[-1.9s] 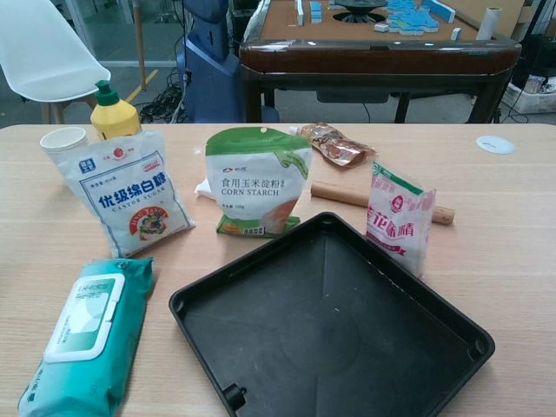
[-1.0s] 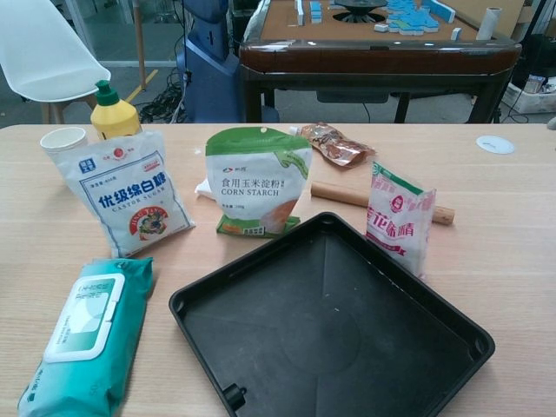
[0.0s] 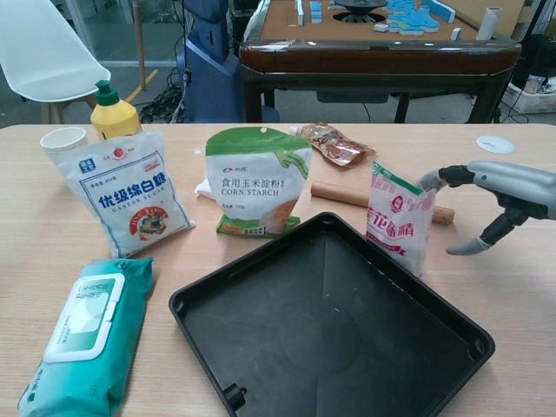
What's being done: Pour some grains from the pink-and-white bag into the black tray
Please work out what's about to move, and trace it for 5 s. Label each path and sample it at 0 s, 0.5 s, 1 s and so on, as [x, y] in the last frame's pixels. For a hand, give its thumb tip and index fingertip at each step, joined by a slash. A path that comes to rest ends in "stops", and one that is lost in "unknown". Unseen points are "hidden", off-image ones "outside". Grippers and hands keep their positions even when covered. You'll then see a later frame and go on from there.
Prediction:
pink-and-white bag: [399, 219] [399, 219] [399, 219] [396, 218] [441, 217] [493, 255] [504, 301] [505, 300] [503, 304] [501, 305] [498, 306]
five-fingered robot hand: [447, 251]/[417, 187] [425, 263]/[400, 200] [403, 263]/[389, 207] [394, 256]/[395, 213] [436, 251]/[440, 208] [490, 294]/[488, 245] [505, 345]/[488, 278] [513, 338]/[466, 265] [510, 354]/[458, 278] [516, 351]/[470, 267] [514, 353]/[479, 272]

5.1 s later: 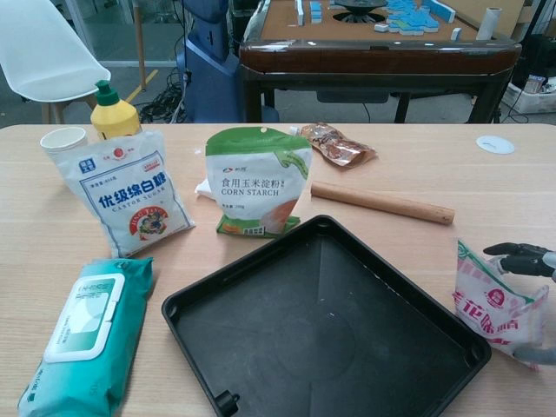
pink-and-white bag: [497, 306] [495, 295] [495, 223] [420, 177] [379, 194] [360, 211] [363, 222] [407, 228] [444, 228] [433, 250] [425, 262]
five-fingered robot hand: [513, 354]/[480, 275] [508, 336]/[484, 269] [510, 264]/[480, 201] [453, 195]/[411, 149] [420, 188]/[370, 158] [398, 185]/[354, 170] [408, 221]/[375, 180] [446, 236]/[435, 201] [474, 242]/[472, 211] [466, 264]/[464, 232] [461, 277]/[454, 242]

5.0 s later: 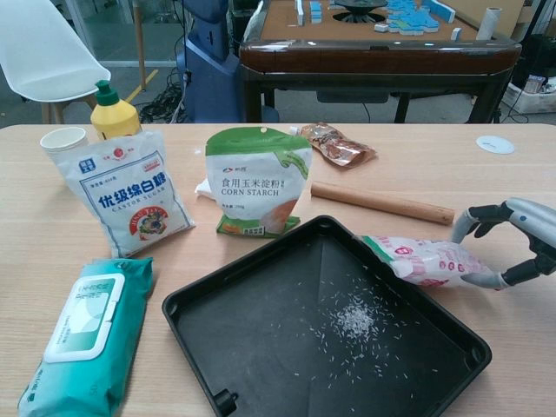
pink-and-white bag: [425, 262] [426, 263] [429, 266] [429, 266] [428, 266] [435, 264] [461, 249] [457, 245] [429, 260] [427, 264] [425, 265]
five-fingered robot hand: [461, 277]/[454, 242] [456, 284]/[427, 210] [449, 282]/[410, 196] [440, 290]/[399, 208] [430, 300]/[387, 219] [415, 289]/[380, 224] [428, 238]/[410, 229] [444, 230]/[422, 214] [432, 248]/[405, 221] [438, 250]/[403, 209] [478, 230]/[439, 167]

